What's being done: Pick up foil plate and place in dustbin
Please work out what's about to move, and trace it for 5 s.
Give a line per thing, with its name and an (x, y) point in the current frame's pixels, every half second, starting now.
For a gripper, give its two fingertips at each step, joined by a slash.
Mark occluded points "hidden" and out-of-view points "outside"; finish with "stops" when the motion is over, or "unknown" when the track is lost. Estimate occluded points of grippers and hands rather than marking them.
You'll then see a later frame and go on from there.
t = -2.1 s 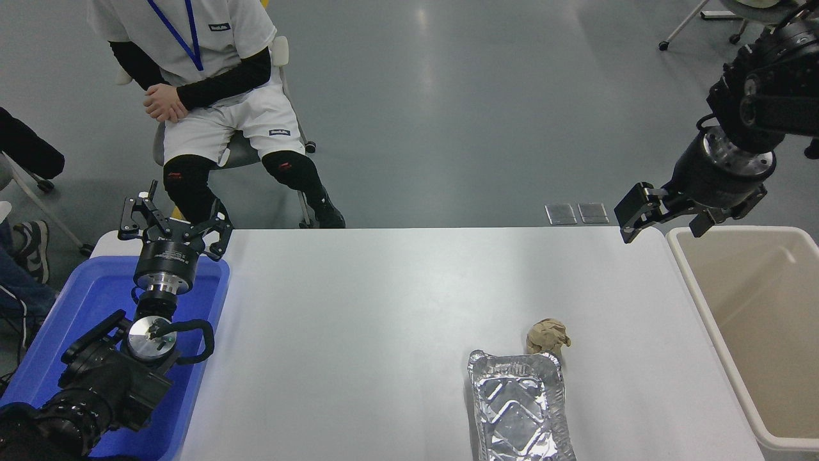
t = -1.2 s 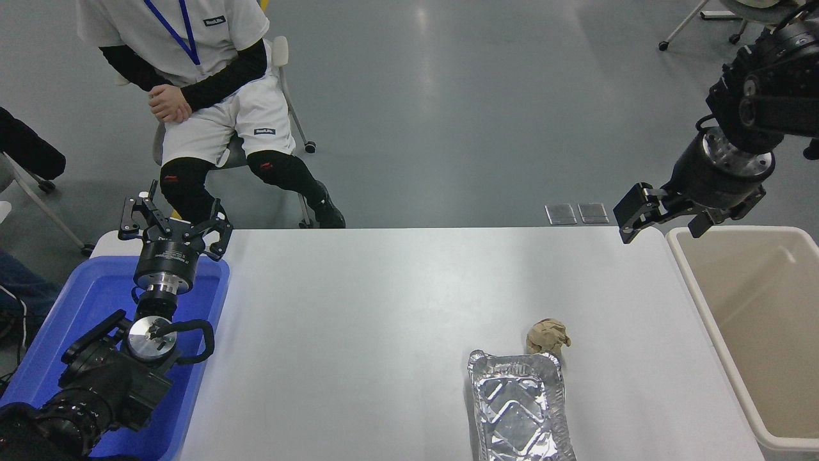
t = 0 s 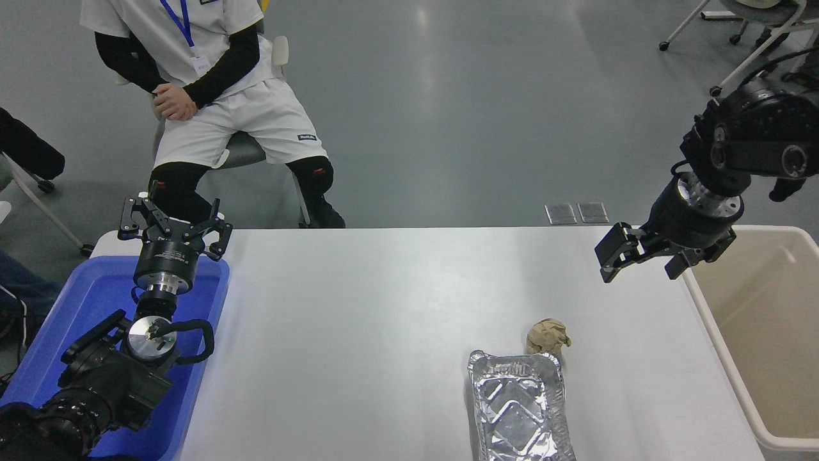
robot's right gripper: (611, 272)/(672, 269) (600, 313)/(658, 313) (572, 353)/(627, 356) (563, 363)/(614, 366) (541, 383)/(590, 387) (541, 397)/(589, 400) (541, 395)/(589, 400) (543, 399)/(586, 403) (556, 411)/(570, 412) (561, 433)/(561, 433) (563, 423)/(563, 423)

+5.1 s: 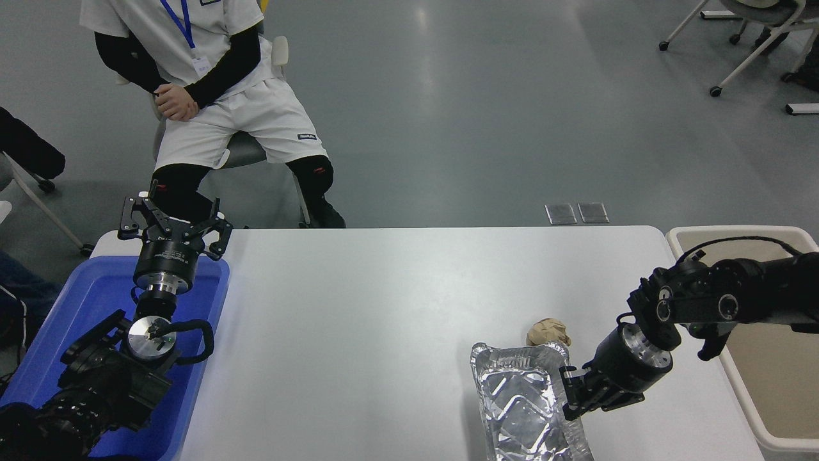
silver foil plate: (530, 411) (564, 387) (596, 315) (620, 257) (635, 217) (677, 193) (755, 185) (813, 208) (818, 249) (817, 280) (813, 309)
robot's right gripper: (566, 419)/(566, 419) (603, 385)/(603, 385) (634, 315)/(634, 315) (664, 252)/(664, 252) (680, 206)/(680, 206) (715, 186)/(715, 186) (816, 184)/(816, 184) outside outside outside outside

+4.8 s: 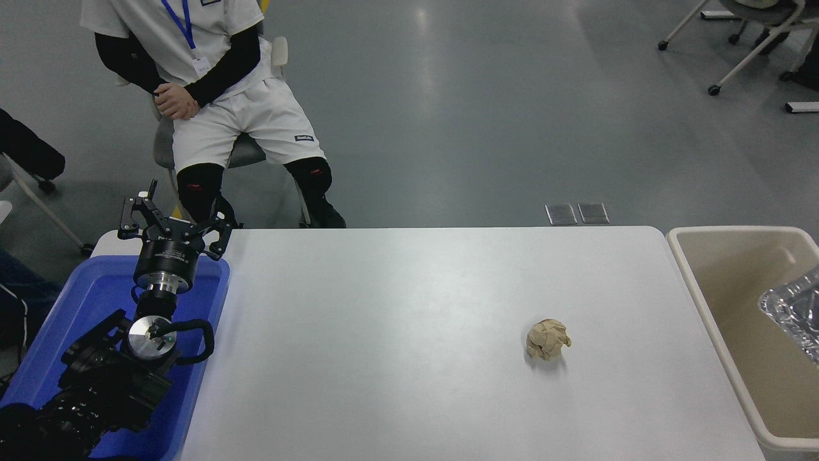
silver foil plate: (816, 307) (806, 311) (806, 310) (774, 336) hidden hidden hidden hidden hidden hidden hidden
robot's right gripper: outside outside outside outside outside outside (805, 296)/outside (753, 307)/(803, 346) (710, 333)/(771, 362) (670, 309)/(735, 313) (601, 253)/(660, 250)

